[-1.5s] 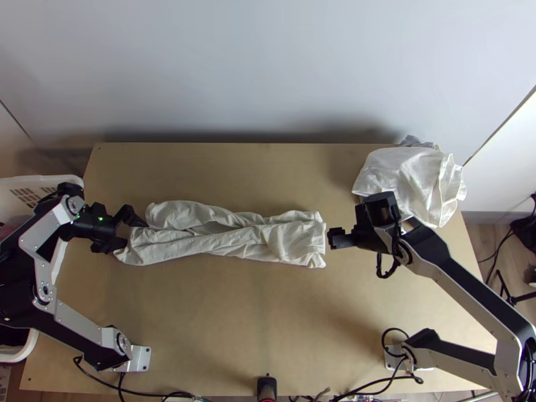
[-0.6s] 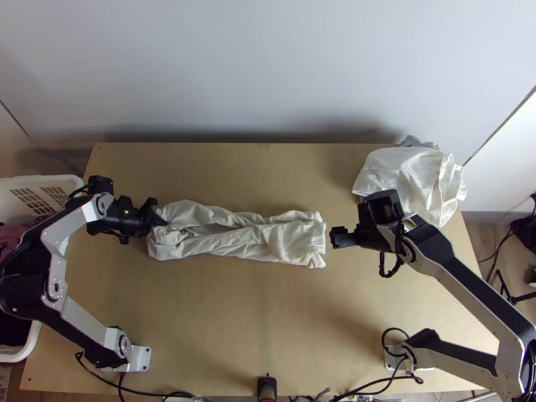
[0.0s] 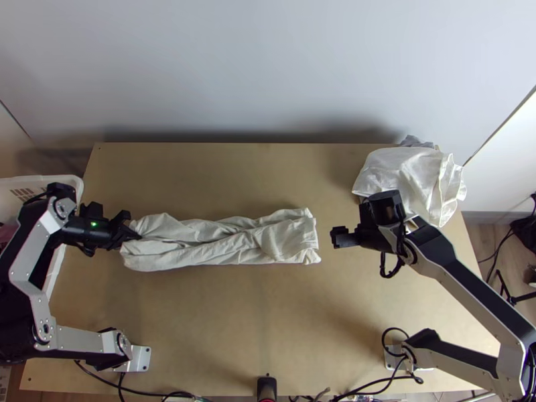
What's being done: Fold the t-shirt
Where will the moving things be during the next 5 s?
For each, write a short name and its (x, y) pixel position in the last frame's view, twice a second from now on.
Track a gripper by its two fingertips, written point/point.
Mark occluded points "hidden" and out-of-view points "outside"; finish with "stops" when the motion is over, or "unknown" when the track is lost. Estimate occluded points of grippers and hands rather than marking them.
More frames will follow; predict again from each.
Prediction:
cream t-shirt: (222, 240) (231, 240) (240, 240) (253, 238) (267, 238) (275, 237) stops
robot's left gripper: (140, 241)/(141, 240) (160, 230)/(160, 229) (184, 231)/(185, 231) (218, 219)/(218, 219) (261, 224)/(262, 224) (293, 217)/(294, 217) (304, 228)/(325, 226) (303, 221)/(332, 223) (288, 174)/(315, 164) (238, 192)/(248, 190) (227, 206)/(228, 206)
robot's right gripper: (328, 233)/(355, 230) (330, 239)/(356, 235) (332, 240)/(358, 236) (334, 242)/(360, 239) (340, 245)/(366, 243) (347, 252)/(373, 252) (352, 253)/(378, 254) (353, 251)/(379, 251) (350, 251)/(375, 252) (339, 232)/(350, 230) (296, 218)/(296, 218)

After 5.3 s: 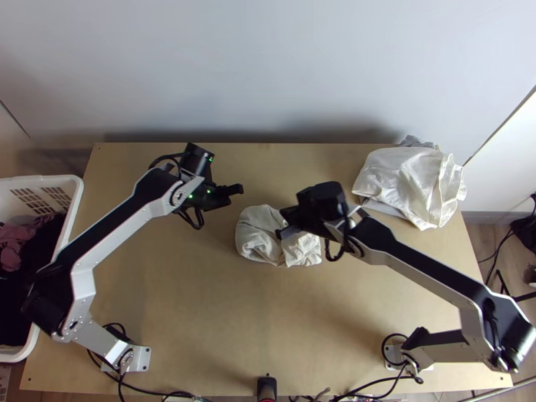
cream t-shirt: (279, 236) (279, 236) (281, 236) (287, 236) (292, 235) stops
robot's left gripper: (229, 204)/(229, 204) (242, 217)/(242, 217) (249, 225)/(249, 225) (253, 230)/(253, 230) (256, 239)/(256, 239) (254, 245)/(254, 245) (251, 243)/(251, 243) (226, 219)/(231, 218) (195, 216)/(213, 213) (173, 213)/(190, 209) (160, 213)/(178, 208)
robot's right gripper: (279, 210)/(279, 210) (271, 216)/(271, 216) (267, 228)/(267, 228) (281, 245)/(281, 245) (297, 226)/(297, 226) (321, 228)/(321, 228) (350, 219)/(350, 219) (321, 252)/(344, 235) (294, 287)/(304, 258) (278, 284)/(281, 258) (278, 272)/(280, 248)

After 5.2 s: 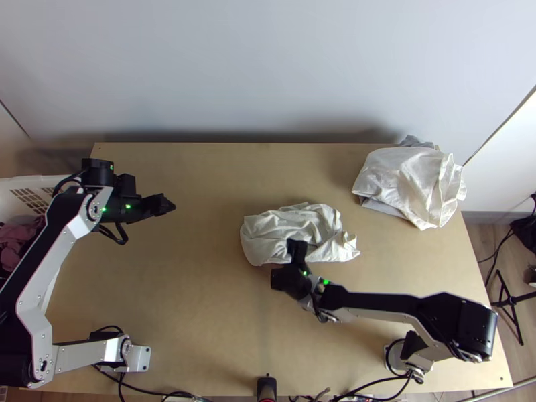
cream t-shirt: (296, 234) (296, 231) (300, 224) (324, 185) (364, 131) (415, 109) (468, 96) (495, 97) (431, 149) (420, 174) (413, 185)
robot's left gripper: (157, 214)/(175, 209) (154, 212)/(171, 206) (143, 208)/(160, 203) (136, 215)/(153, 209) (135, 215)/(151, 207) (133, 212)/(149, 203) (130, 211)/(147, 201) (126, 217)/(142, 208) (123, 220)/(140, 211) (127, 225)/(144, 216) (124, 230)/(140, 220)
robot's right gripper: (284, 259)/(287, 236) (286, 247)/(288, 227) (286, 232)/(287, 230) (313, 174)/(314, 172) (374, 111)/(377, 110) (437, 83)/(439, 83) (518, 63)/(521, 63) (514, 70)/(517, 69) (443, 131)/(445, 130) (416, 178)/(418, 177) (396, 187)/(398, 186)

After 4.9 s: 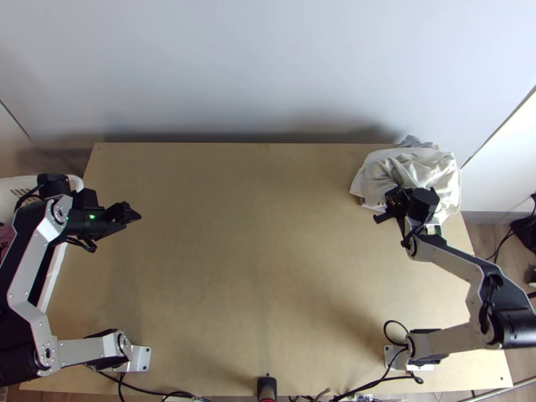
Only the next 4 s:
robot's left gripper: (125, 228)/(141, 218) (121, 240)/(137, 230) (120, 244)/(137, 234) (111, 239)/(129, 231) (90, 234)/(113, 225) (92, 239)/(116, 233) (113, 248)/(137, 244) (119, 249)/(145, 247) (120, 249)/(146, 248)
robot's right gripper: (396, 188)/(397, 187) (397, 190)/(423, 180) (399, 202)/(438, 190) (424, 206)/(467, 208) (461, 224)/(500, 239) (422, 228)/(459, 235) (386, 246)/(418, 247) stops

